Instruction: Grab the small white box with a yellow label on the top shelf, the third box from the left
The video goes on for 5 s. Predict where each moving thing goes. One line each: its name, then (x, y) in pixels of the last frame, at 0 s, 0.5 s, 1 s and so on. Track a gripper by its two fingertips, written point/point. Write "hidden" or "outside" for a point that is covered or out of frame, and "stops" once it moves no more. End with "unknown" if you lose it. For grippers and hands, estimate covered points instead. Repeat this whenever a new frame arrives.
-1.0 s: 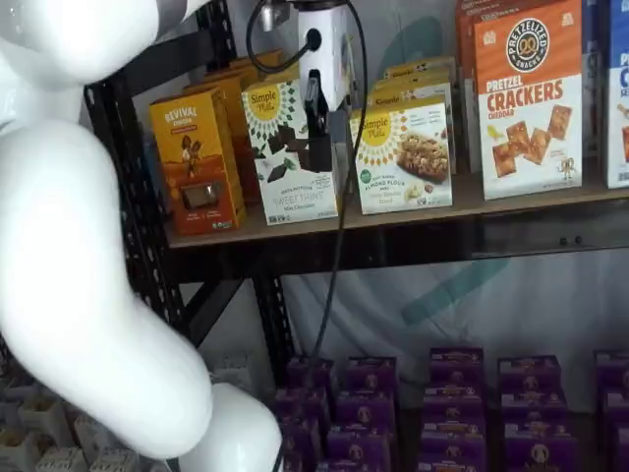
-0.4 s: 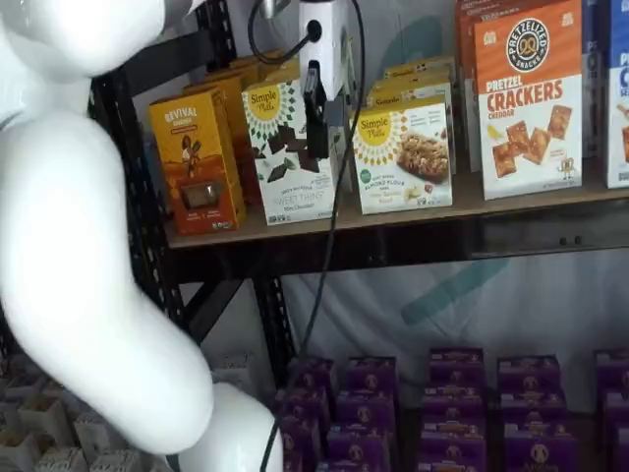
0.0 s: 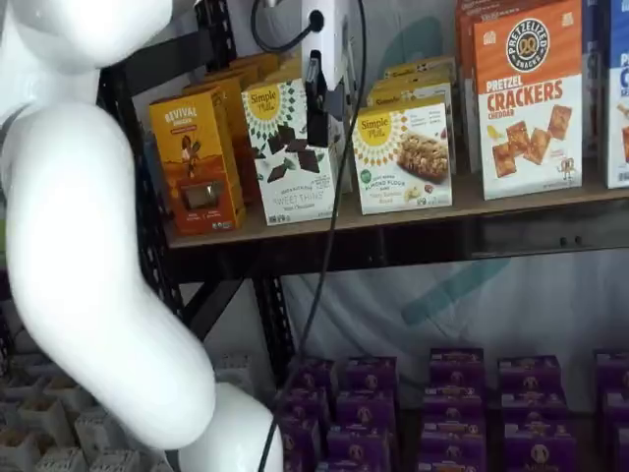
gripper: (318, 144)/(332, 115) (323, 142)/(337, 115) (326, 131)/(340, 101) (333, 120)/(347, 90) (340, 118)/(353, 89) (341, 118)/(354, 90) (343, 118)/(356, 90) (343, 116)/(356, 88) (349, 116)/(361, 86) (360, 131)/(370, 100) (363, 137)/(373, 107)

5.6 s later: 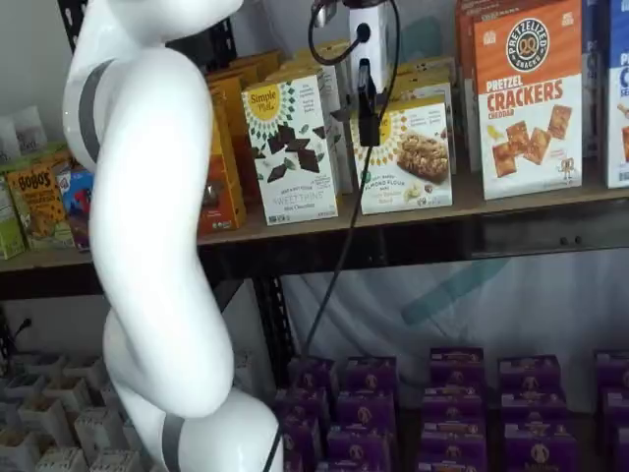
white and yellow almond flour bar box: (401, 156) (401, 156) (401, 156) (401, 156) (401, 156) (401, 156) (400, 156) (398, 156) (392, 154) (386, 158) (379, 169)
gripper: (370, 144)/(378, 119) (370, 148)/(378, 126) (371, 150)/(379, 127) (373, 149)/(380, 130) (374, 146)/(380, 130) (374, 145)/(379, 130) (373, 143)/(376, 132) (373, 141)/(376, 132) (366, 138)/(369, 129) (358, 141)/(362, 133) (351, 153)/(356, 143)

